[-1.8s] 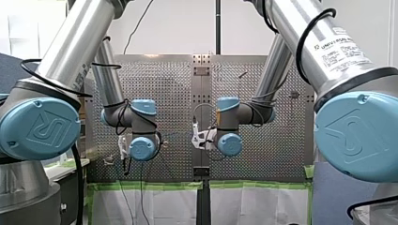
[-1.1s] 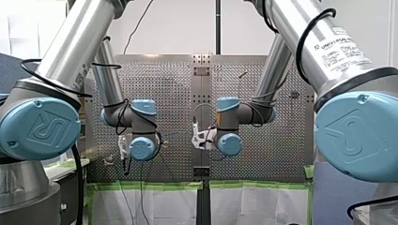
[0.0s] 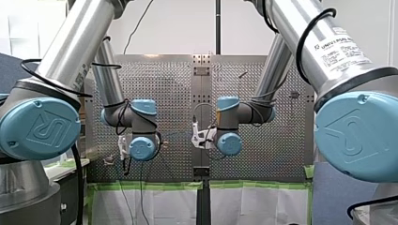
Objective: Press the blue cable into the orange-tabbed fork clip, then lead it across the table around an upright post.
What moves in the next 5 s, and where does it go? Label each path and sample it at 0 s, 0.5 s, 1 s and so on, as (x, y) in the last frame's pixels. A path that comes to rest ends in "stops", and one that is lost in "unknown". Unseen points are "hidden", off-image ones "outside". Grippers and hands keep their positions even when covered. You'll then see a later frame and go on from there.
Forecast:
blue cable: (142, 175) (140, 177) (140, 176) (139, 176) (137, 176) (133, 178) (131, 181) (131, 184) (131, 187) (132, 190) (132, 195)
robot's left gripper: (156, 138) (156, 144) (155, 146) (158, 135) (148, 142) (148, 141) (142, 141) (138, 151) (140, 160) (138, 177) (135, 196)
robot's right gripper: (213, 132) (221, 156) (223, 163) (216, 145) (208, 144) (206, 156) (207, 167) (208, 178) (205, 164) (210, 163) (208, 162)

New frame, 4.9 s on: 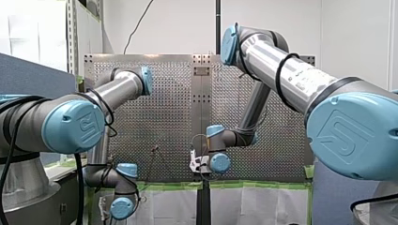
blue cable: (132, 195) (132, 193) (132, 190) (131, 185) (130, 182) (129, 181) (128, 180) (128, 178) stops
robot's left gripper: (134, 194) (140, 191) (138, 184) (144, 169) (142, 158) (140, 158) (139, 155) (141, 153) (139, 155) (142, 159) (139, 160)
robot's right gripper: (209, 163) (207, 161) (208, 167) (203, 169) (200, 169) (203, 169) (204, 168) (204, 164) (205, 163) (209, 158) (215, 153)

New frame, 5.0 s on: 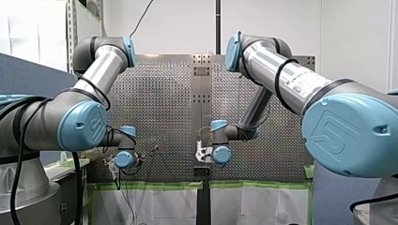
blue cable: (128, 176) (128, 174) (128, 174) (128, 173) (128, 174) (130, 176) (132, 176) (138, 176) (141, 175) stops
robot's left gripper: (139, 160) (137, 157) (137, 154) (137, 153) (138, 154) (136, 160) (141, 157) (144, 157) (147, 149) (147, 147) (149, 147)
robot's right gripper: (215, 153) (221, 151) (226, 149) (235, 150) (227, 151) (224, 151) stops

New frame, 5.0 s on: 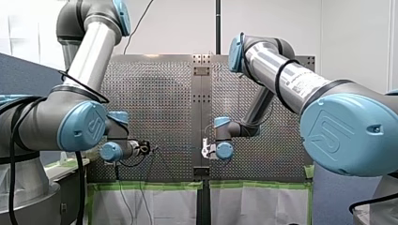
robot's left gripper: (149, 147) (149, 152) (149, 153) (148, 154) (146, 157) (155, 157) (165, 153) (170, 151) (164, 147) (161, 145) (164, 151)

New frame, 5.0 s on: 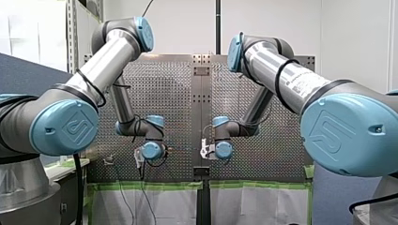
blue cable: (142, 175) (143, 175) (143, 174) (144, 174) (144, 173) (147, 169) (149, 164) (150, 159) (152, 153) (154, 147) (155, 140)
robot's left gripper: (164, 151) (166, 149) (164, 148) (160, 149) (162, 147) (175, 134) (173, 122) (174, 106) (173, 85) (173, 61) (182, 57)
robot's right gripper: (221, 152) (221, 152) (221, 152) (221, 152) (220, 148) (219, 133) (220, 120) (218, 101) (219, 80) (223, 56) (236, 39)

